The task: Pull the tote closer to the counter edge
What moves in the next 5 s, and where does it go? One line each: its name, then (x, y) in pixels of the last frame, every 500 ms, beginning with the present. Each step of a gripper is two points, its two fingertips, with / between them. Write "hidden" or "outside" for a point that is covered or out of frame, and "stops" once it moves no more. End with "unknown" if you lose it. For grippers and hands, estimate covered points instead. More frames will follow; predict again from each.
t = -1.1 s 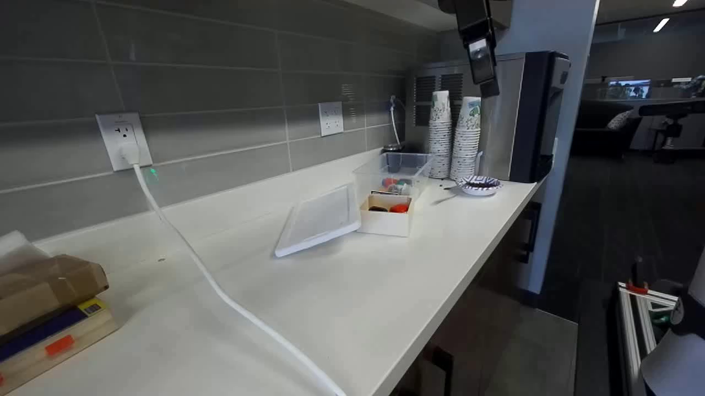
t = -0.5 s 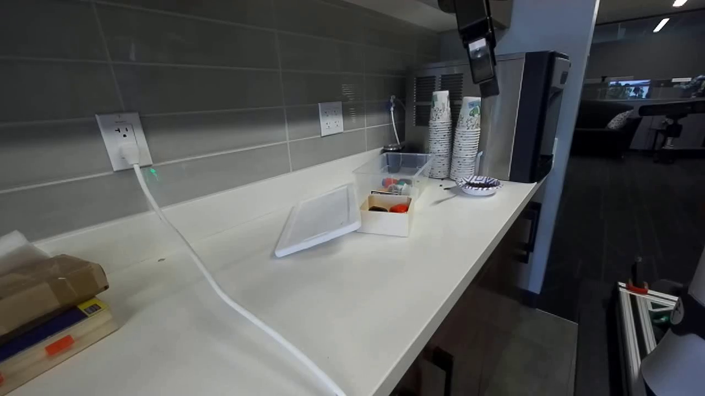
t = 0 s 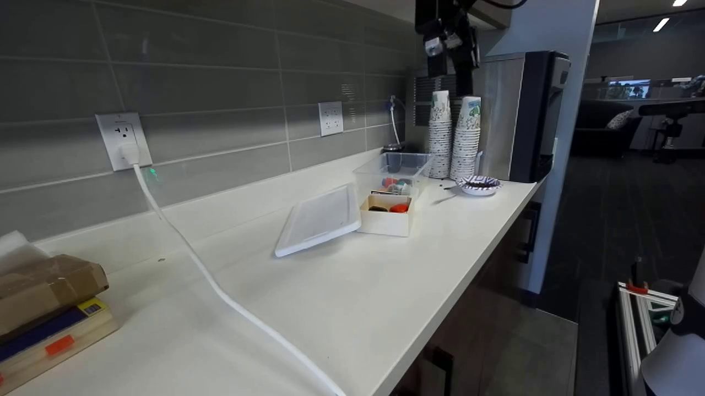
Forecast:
gripper: (465, 97)/(441, 80) (431, 103)/(394, 88) (419, 114)/(382, 101) (422, 129)/(390, 116) (425, 142)/(396, 132) (425, 150)/(398, 143) (425, 167)/(400, 162) (423, 179)/(399, 175) (428, 186)/(403, 184) (430, 190)/(405, 188) (436, 194)/(411, 193)

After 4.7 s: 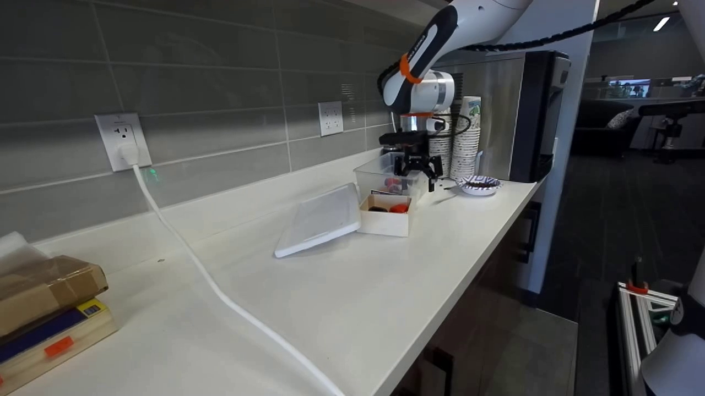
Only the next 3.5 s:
clear plastic tote: (394, 179) (398, 181) (400, 182) (403, 183) (410, 186) (417, 189) stops
gripper: (431, 191)/(406, 189) (439, 195)/(413, 193) (444, 192)/(418, 190) (456, 194)/(427, 194) (466, 196)/(436, 197) (476, 199)/(445, 201) (480, 191)/(449, 192) (477, 156)/(445, 155)

